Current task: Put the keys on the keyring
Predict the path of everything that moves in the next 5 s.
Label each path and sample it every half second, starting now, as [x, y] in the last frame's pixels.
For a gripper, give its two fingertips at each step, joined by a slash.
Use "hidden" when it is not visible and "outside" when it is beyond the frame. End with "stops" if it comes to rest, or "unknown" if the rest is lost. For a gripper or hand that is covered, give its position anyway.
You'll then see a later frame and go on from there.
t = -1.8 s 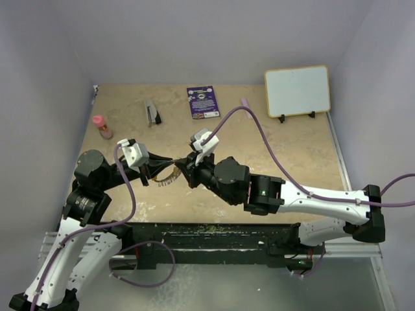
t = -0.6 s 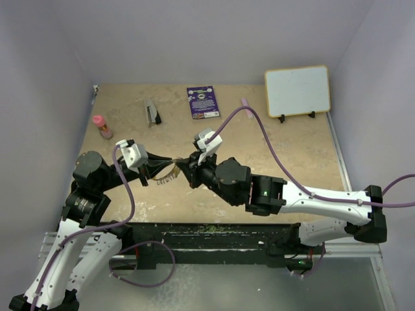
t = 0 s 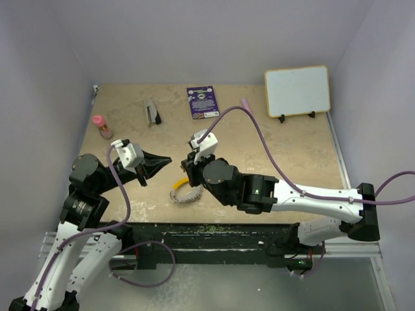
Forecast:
large metal keyring with yellow grip: [186, 190] [188, 189] [188, 189] [188, 189] [188, 189] [188, 189] [188, 189] [188, 189] [195, 171] [205, 146] [183, 169]
small key with yellow tag: [184, 167] [215, 181] [221, 184] hidden [227, 185] stops
robot's left gripper: [171, 158]/[171, 158] [175, 165]/[182, 177] [188, 155]/[190, 174] [190, 150]/[190, 168] [152, 118]/[165, 136] [139, 134]/[156, 151] [130, 136]/[149, 151] [131, 136]/[150, 151] [134, 138]/[152, 154] [166, 133]/[176, 154] [186, 139]/[194, 162]
robot's right gripper: [183, 160]/[183, 160] [216, 175]/[216, 175] [222, 178]/[222, 178] [227, 175]/[227, 175] [227, 185]/[227, 185] [206, 162]/[222, 161] [193, 173]/[199, 168] [193, 175]/[196, 172] [197, 173]/[197, 173] [199, 148]/[199, 148] [190, 154]/[190, 154]

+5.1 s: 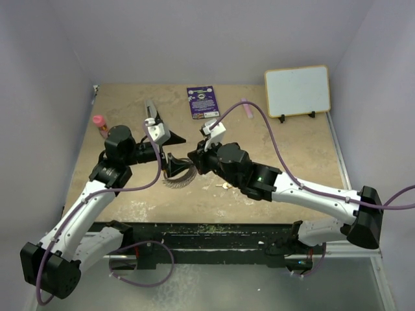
large metal keyring with yellow grip: [180, 173] [175, 179] [194, 172] [193, 176] [182, 174] [187, 171] [196, 179] [195, 185] [181, 179] [181, 175] [183, 175]
robot's left gripper: [186, 141]/[194, 163] [188, 144]/[192, 170] [188, 151]/[190, 172] [189, 157]/[190, 170] [190, 162]/[190, 167] [190, 163]/[190, 163] [190, 160]/[190, 162] [192, 160]/[191, 173] [193, 163]/[192, 176] [193, 167]/[193, 170] [193, 171]/[193, 171]
robot's right gripper: [189, 153]/[189, 153] [183, 155]/[183, 155] [185, 153]/[185, 153] [183, 157]/[183, 157] [185, 158]/[185, 158] [188, 157]/[188, 157] [196, 163]/[196, 163] [192, 164]/[192, 164] [185, 160]/[185, 160] [184, 159]/[184, 159] [187, 163]/[187, 163]

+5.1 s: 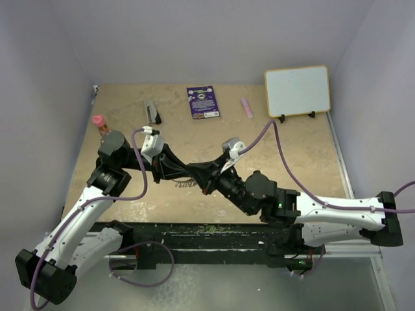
large metal keyring with yellow grip: [183, 175] [183, 172] [175, 169] [167, 168] stops
small key with yellow tag: hidden hidden [227, 185] hidden hidden hidden hidden [214, 182] [200, 179] [186, 177] [183, 174]
robot's left gripper: [193, 171]/[193, 172] [192, 167]/[192, 168] [185, 166]/[185, 167] [177, 167]/[177, 168] [175, 167]/[175, 168] [175, 168]/[175, 168] [175, 167]/[175, 168] [182, 171]/[182, 171] stops
robot's right gripper: [188, 163]/[188, 163] [198, 165]/[198, 165] [219, 178]/[228, 175] [233, 190]/[241, 190] [223, 187]/[231, 187] [224, 186]/[229, 186] [228, 186]/[228, 186] [217, 175]/[217, 175] [199, 182]/[199, 182] [186, 171]/[186, 171] [184, 167]/[184, 167]

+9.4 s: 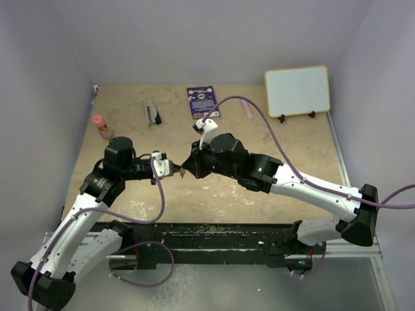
large metal keyring with yellow grip: [167, 168] [168, 168] [169, 167] [172, 166] [176, 166] [176, 165] [178, 164] [180, 160] [179, 156] stops
small key with yellow tag: [183, 172] [184, 173] [185, 173] [189, 172] [192, 172] [191, 171] [191, 171] [192, 167] [190, 163] [187, 161] [187, 160]
robot's left gripper: [182, 168]/[182, 169] [182, 167]/[182, 168] [182, 167]/[182, 168] [185, 166]/[185, 166] [190, 166]/[190, 167] [191, 164]/[191, 165] [190, 164]/[190, 165] [190, 159]/[190, 160] [189, 154]/[189, 155] stops
robot's right gripper: [184, 163]/[184, 163] [186, 163]/[186, 163] [187, 163]/[187, 163] [193, 166]/[197, 163] [190, 159]/[193, 155] [187, 161]/[187, 161] [190, 163]/[191, 160] [197, 163]/[199, 160] [187, 173]/[190, 169] [184, 167]/[189, 162] [185, 167]/[191, 162]

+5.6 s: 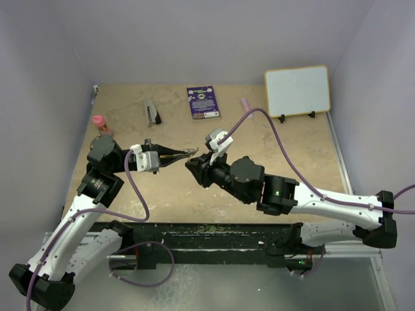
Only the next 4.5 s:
robot's right gripper: [186, 162]/[189, 160] [188, 161]/[188, 161] [183, 173]/[193, 163] [185, 166]/[194, 158] [187, 159]/[192, 156] [190, 156]/[190, 156] [190, 165]/[190, 165] [187, 169]/[187, 169] [186, 169]/[186, 169] [188, 176]/[193, 170]

